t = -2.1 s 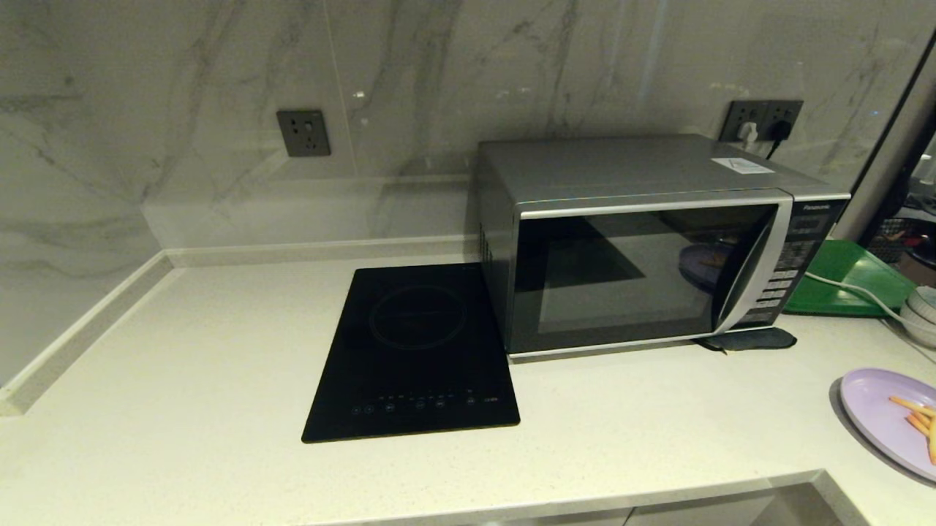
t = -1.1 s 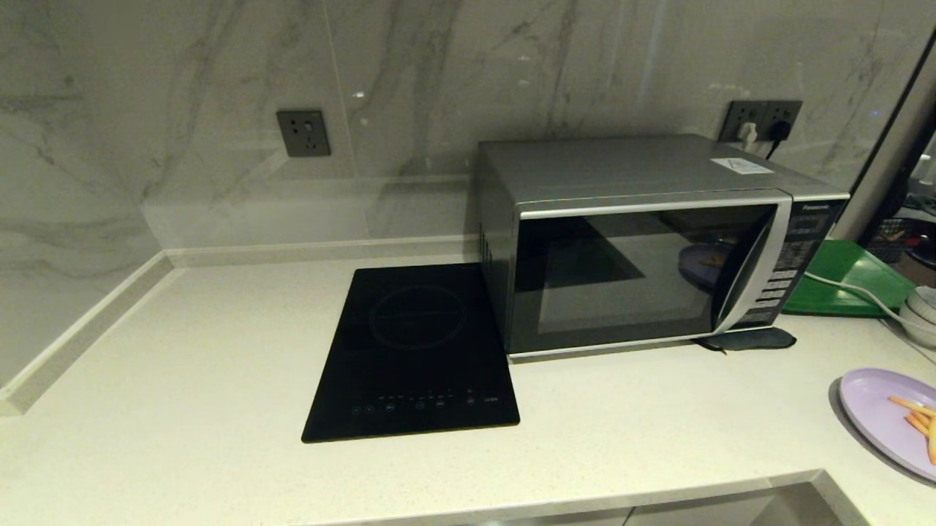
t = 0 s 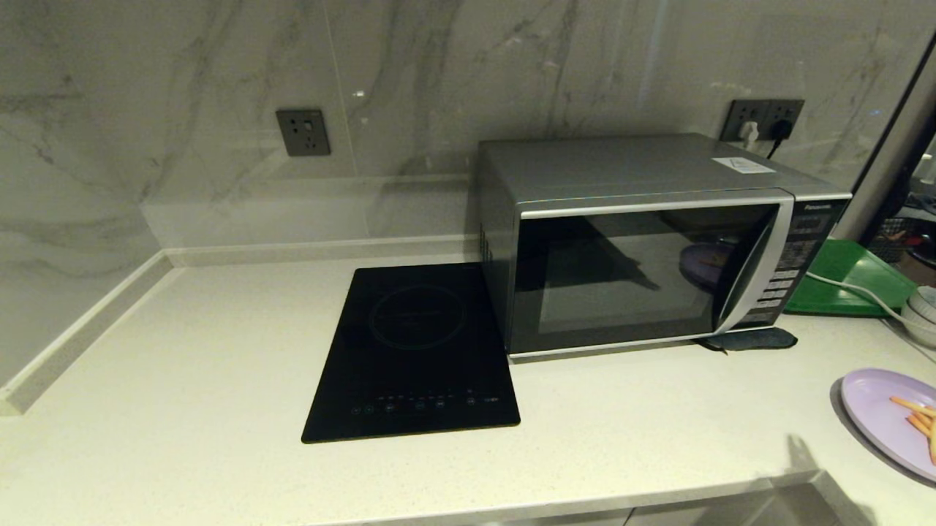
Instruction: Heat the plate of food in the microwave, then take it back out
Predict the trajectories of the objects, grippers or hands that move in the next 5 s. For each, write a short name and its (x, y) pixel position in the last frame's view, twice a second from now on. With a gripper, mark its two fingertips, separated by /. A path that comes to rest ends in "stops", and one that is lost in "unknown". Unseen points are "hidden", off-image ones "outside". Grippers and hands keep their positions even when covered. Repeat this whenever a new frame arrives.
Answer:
robot's right gripper: outside (920, 257)/outside (824, 255)/(913, 274) (817, 254)/(922, 275) (793, 248)/(893, 273) (778, 256)/(875, 281) (745, 257)/(831, 279) (713, 263)/(788, 281) (716, 266)/(788, 282) (732, 264)/(803, 280) (747, 268)/(787, 277)

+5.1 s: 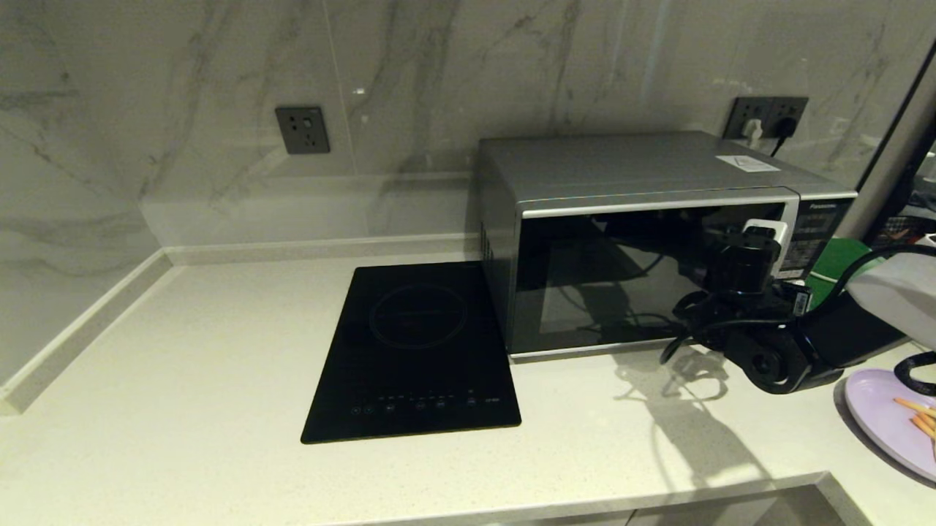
robot's right gripper: (749, 268)/(785, 276) (760, 274)/(768, 276) (766, 277)/(775, 279) (759, 279)/(797, 288) (757, 254)/(829, 271) (844, 113)/outside outside (766, 133)/(826, 147) (788, 155)/(790, 155) (782, 164)/(785, 164) (775, 192)/(777, 193)

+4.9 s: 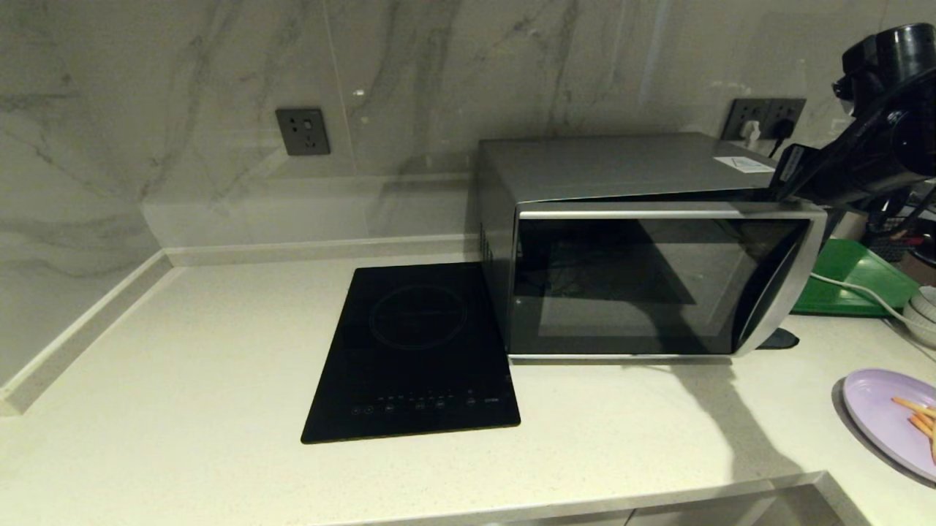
microwave door: (652, 283) (659, 289) (675, 310) (690, 331) (693, 345) (694, 359) (691, 369) (676, 386) (634, 404) (576, 412) (573, 412)
robot's right gripper: (775, 188)/(777, 189) (778, 201)/(780, 202) (803, 220)/(805, 221) (888, 249)/(891, 250) (873, 233)/(875, 233) (841, 269)/(843, 269) (857, 314)/(859, 314) (871, 371)/(874, 371) (816, 463)/(818, 463) (741, 488)/(743, 487) (810, 360)/(813, 360)

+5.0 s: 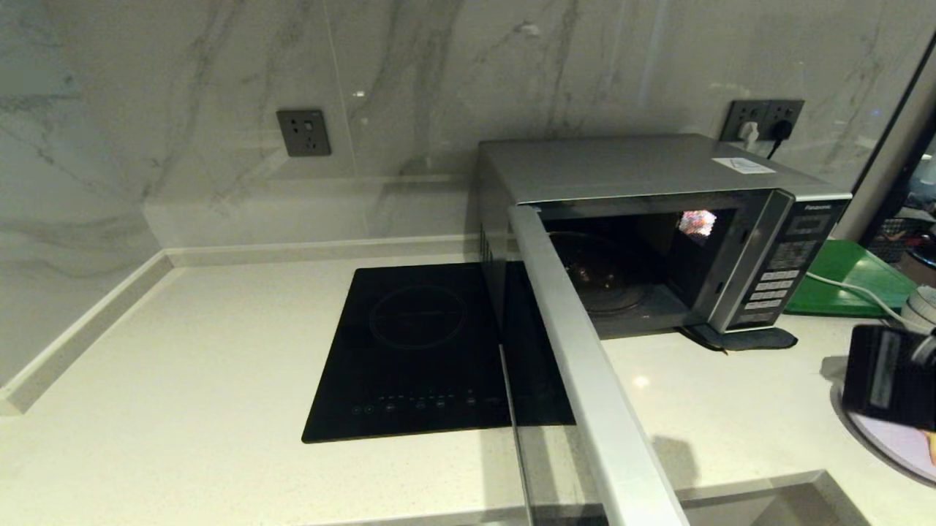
robot's right gripper: (810, 360)/(813, 360) outside outside outside outside outside outside outside outside outside outside

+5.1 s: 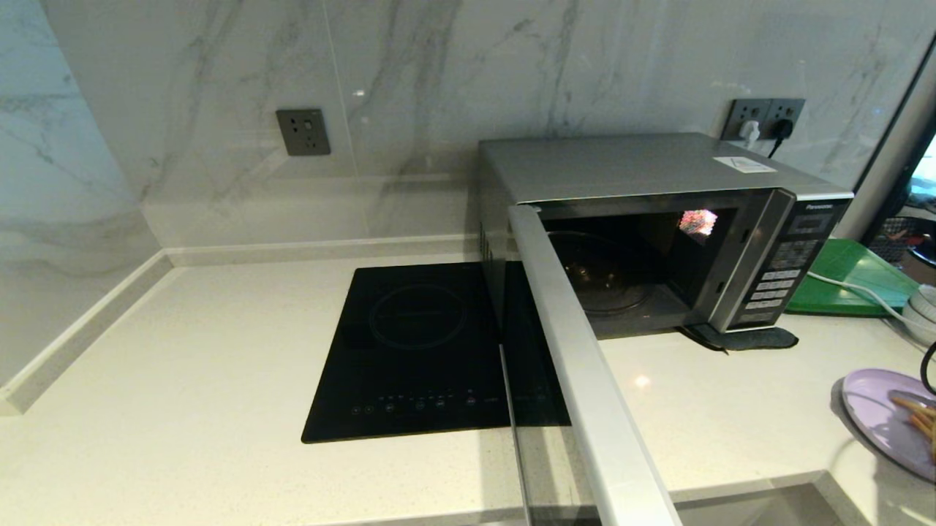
purple plate of fries: (914, 424) (924, 418) (927, 416) (921, 416) (914, 410) (910, 403) (903, 395) (886, 385) (839, 373) (766, 359) (701, 334)
robot's right gripper: outside outside outside outside outside outside outside outside (929, 401)/(931, 403) (836, 386)/(838, 388) (756, 352)/(758, 353)

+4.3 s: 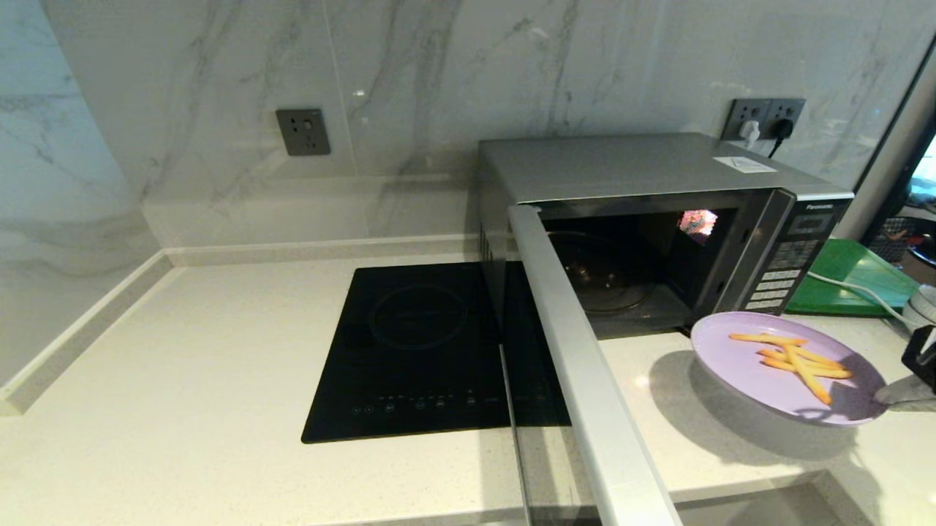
purple plate of fries: (788, 367) (722, 342) (657, 317) (632, 287) (611, 281) (599, 280) stops
robot's right gripper: (867, 389)/(869, 391) (780, 366)/(781, 368) (714, 327)/(716, 328) (687, 293)/(688, 294) (655, 293)/(657, 294) (640, 292)/(642, 293) (636, 293)/(636, 294) (633, 293)/(634, 294) (624, 274)/(650, 299) (660, 271)/(703, 305) (745, 289)/(815, 332)

